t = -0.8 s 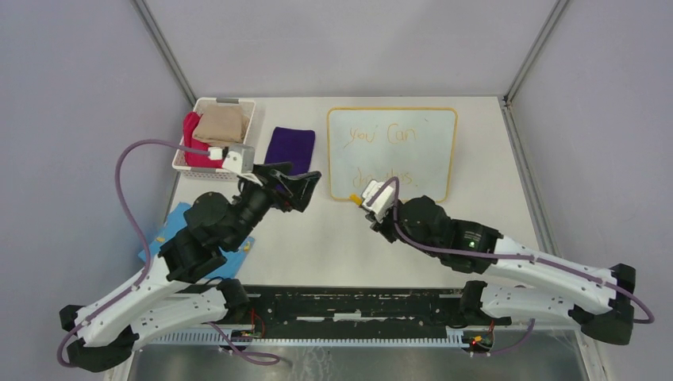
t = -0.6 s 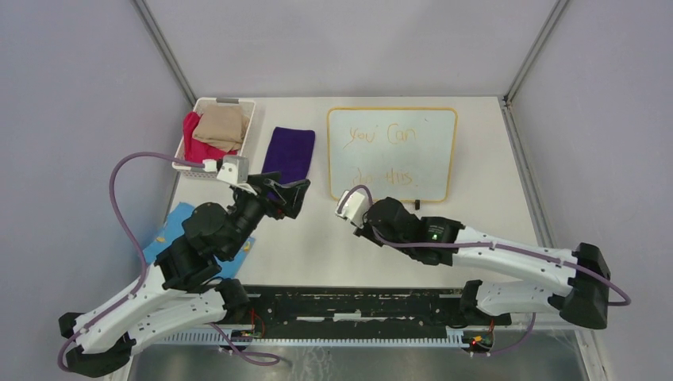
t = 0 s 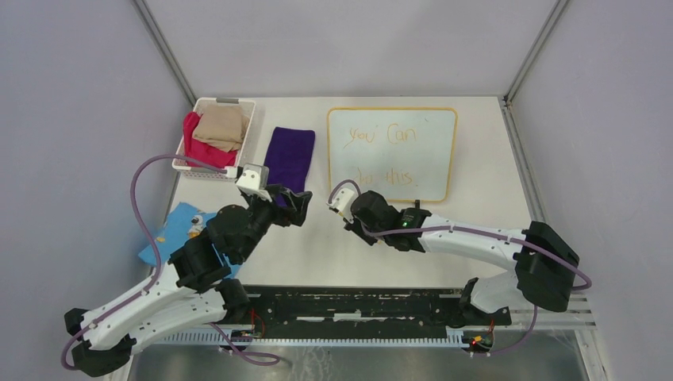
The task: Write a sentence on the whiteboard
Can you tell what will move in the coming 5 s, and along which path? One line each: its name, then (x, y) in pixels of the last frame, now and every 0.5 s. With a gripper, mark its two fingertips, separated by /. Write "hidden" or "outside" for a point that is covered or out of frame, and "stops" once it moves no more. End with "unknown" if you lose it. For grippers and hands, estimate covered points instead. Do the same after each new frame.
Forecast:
robot's right gripper: (360, 228)/(360, 228) (360, 236)/(360, 236) (354, 233)/(354, 233) (357, 235)/(358, 233) (357, 235)/(360, 232) (362, 237)/(363, 235) (361, 237)/(364, 234) (358, 243)/(370, 229) (360, 242)/(373, 229) (361, 241)/(373, 228) (365, 214)/(383, 201)

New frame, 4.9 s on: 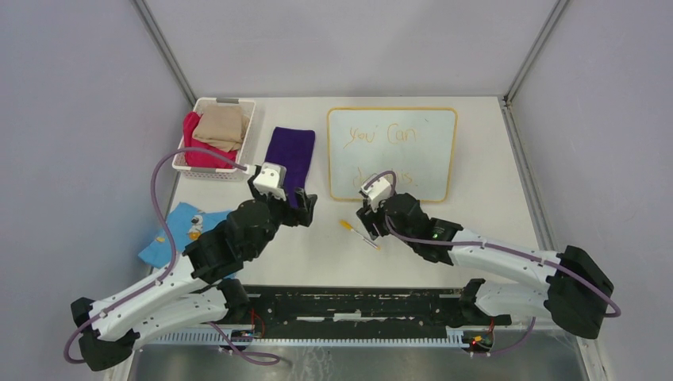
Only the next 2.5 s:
robot's left gripper: (287, 188)/(315, 194) (281, 184)/(310, 174) (280, 138)/(318, 138) (242, 121)/(280, 121) (253, 135)/(291, 137) (252, 141)/(289, 144)
robot's right gripper: (363, 219)/(380, 204) (392, 194)/(423, 188) (429, 137)/(471, 134) (440, 150)/(481, 144) (451, 150)/(490, 151) (437, 156)/(475, 157)

